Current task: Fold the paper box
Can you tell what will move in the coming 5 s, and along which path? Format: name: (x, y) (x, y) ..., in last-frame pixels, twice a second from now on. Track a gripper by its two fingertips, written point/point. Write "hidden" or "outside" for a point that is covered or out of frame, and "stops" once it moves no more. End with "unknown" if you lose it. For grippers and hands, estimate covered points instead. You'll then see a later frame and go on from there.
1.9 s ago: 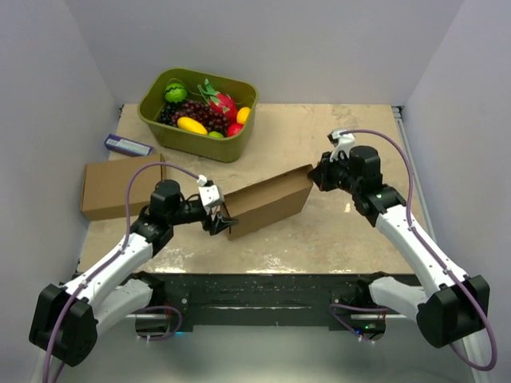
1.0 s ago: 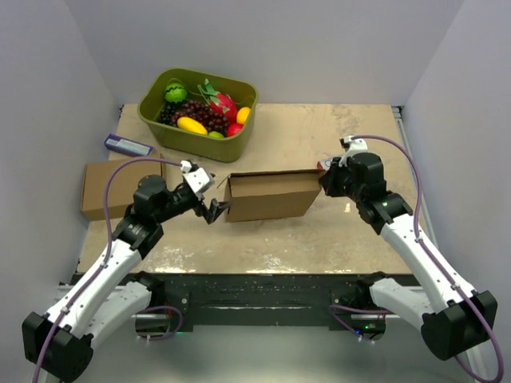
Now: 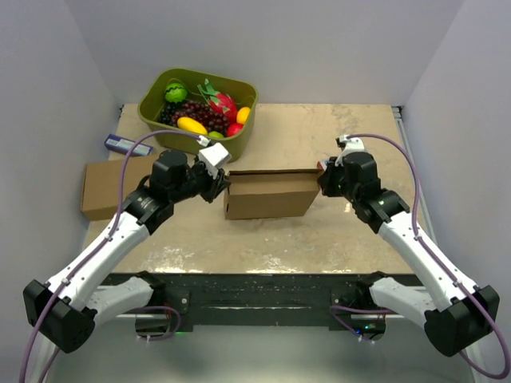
brown cardboard box: (271, 194) (273, 189) (275, 188) (275, 187) (276, 185) (276, 184) (276, 186) (274, 186) (274, 185) (276, 186) (279, 188)
robot's left gripper: (227, 178)/(230, 181) (227, 171)/(227, 171) (232, 170)/(232, 170) (235, 167)/(235, 167) (237, 165)/(237, 165) (239, 164)/(239, 164) (236, 167)/(236, 167) (232, 170)/(239, 172) (232, 172)/(232, 172) (233, 171)/(233, 171) (237, 169)/(237, 169)

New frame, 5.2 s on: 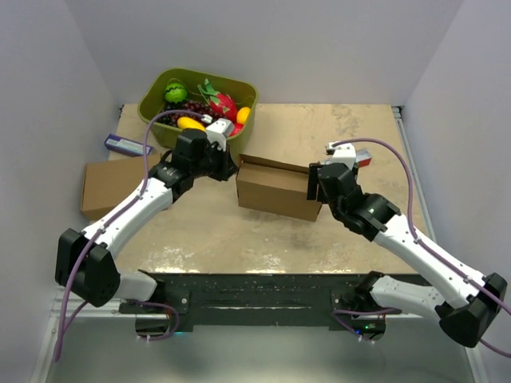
robot's right gripper: (313, 182)/(337, 182) (303, 177)/(311, 175) (279, 180)/(284, 178) (280, 180)/(284, 179) (279, 179)/(283, 178) (279, 178)/(283, 177) (270, 184)/(285, 180) (297, 187)/(319, 184) (327, 197)/(347, 196) (330, 186)/(345, 186) (333, 186)/(334, 186)

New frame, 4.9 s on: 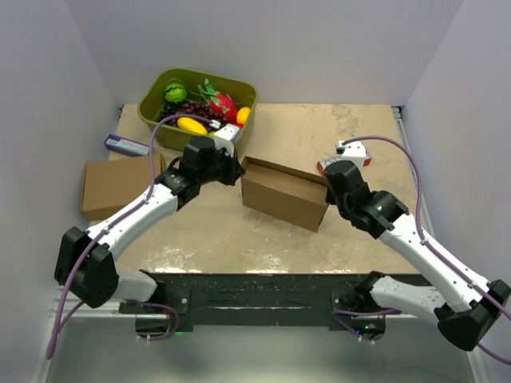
robot's left gripper: (245, 172)/(245, 172) (246, 171)/(246, 171) (246, 171)/(248, 172) (244, 172)/(254, 178) (241, 169)/(251, 176) (245, 166)/(246, 167) (244, 169)/(244, 169) (243, 174)/(243, 174) stops
robot's right gripper: (334, 186)/(334, 186) (332, 186)/(333, 186) (333, 187)/(333, 187) (333, 187)/(333, 188) (332, 188)/(333, 188) (332, 188)/(332, 188) (331, 188)/(332, 188) (330, 188)/(330, 188) (318, 197)/(333, 198) (317, 185)/(339, 185) (307, 177)/(326, 177)

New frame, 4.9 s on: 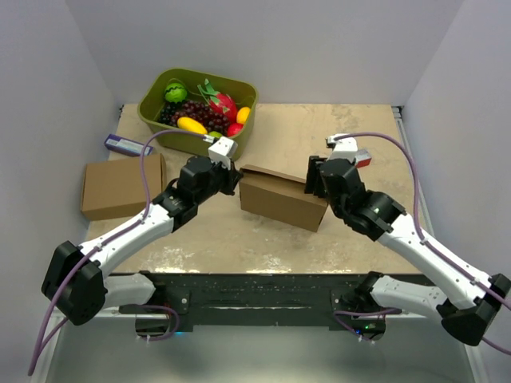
brown cardboard box: (283, 199) (283, 199) (283, 201) (282, 204) (281, 206) (280, 207) (279, 208) (279, 208) (279, 208) (280, 208) (283, 222)
robot's left gripper: (242, 176)/(242, 176) (244, 176)/(244, 176) (241, 181)/(252, 187) (238, 189)/(250, 197) (233, 183)/(245, 192) (240, 179)/(245, 181) (238, 185)/(239, 186) (230, 186)/(235, 189) (225, 180)/(237, 184) (235, 196)/(238, 197) (237, 195)/(238, 196)
robot's right gripper: (309, 174)/(330, 173) (306, 186)/(323, 188) (308, 186)/(325, 189) (307, 185)/(325, 188) (307, 185)/(324, 187) (307, 185)/(324, 187) (305, 184)/(324, 187) (304, 183)/(323, 186) (303, 183)/(322, 185) (303, 183)/(322, 185) (307, 189)/(334, 191)

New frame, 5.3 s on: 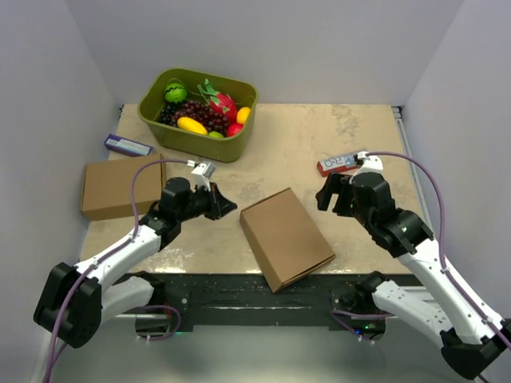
brown cardboard box: (286, 239) (286, 239) (286, 239) (284, 237) (279, 220) (277, 204) stops
robot's left gripper: (236, 205)/(236, 205) (235, 211)/(238, 212) (243, 230)/(249, 234) (234, 233)/(250, 243) (246, 224)/(259, 232) (244, 205)/(257, 214) (243, 235)/(248, 242) (248, 246)/(251, 250) (263, 249)/(265, 252) (273, 246)/(275, 248) (283, 245)/(285, 247)
robot's right gripper: (318, 194)/(344, 197) (300, 225)/(323, 223) (287, 232)/(314, 227) (288, 217)/(314, 216) (274, 200)/(296, 201) (284, 180)/(308, 183) (297, 202)/(321, 206) (300, 212)/(323, 216) (301, 213)/(318, 216) (308, 206)/(317, 207) (310, 199)/(320, 201)

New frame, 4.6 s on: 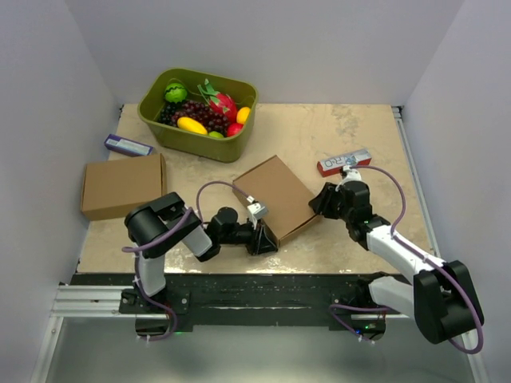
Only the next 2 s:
robot's left gripper: (277, 245)/(279, 247) (283, 245)/(285, 249) (253, 237)/(263, 246) (219, 211)/(236, 219) (186, 172)/(211, 173)
robot's right gripper: (308, 204)/(318, 206) (310, 199)/(320, 201) (297, 214)/(319, 216) (299, 202)/(323, 204) (328, 176)/(352, 181)

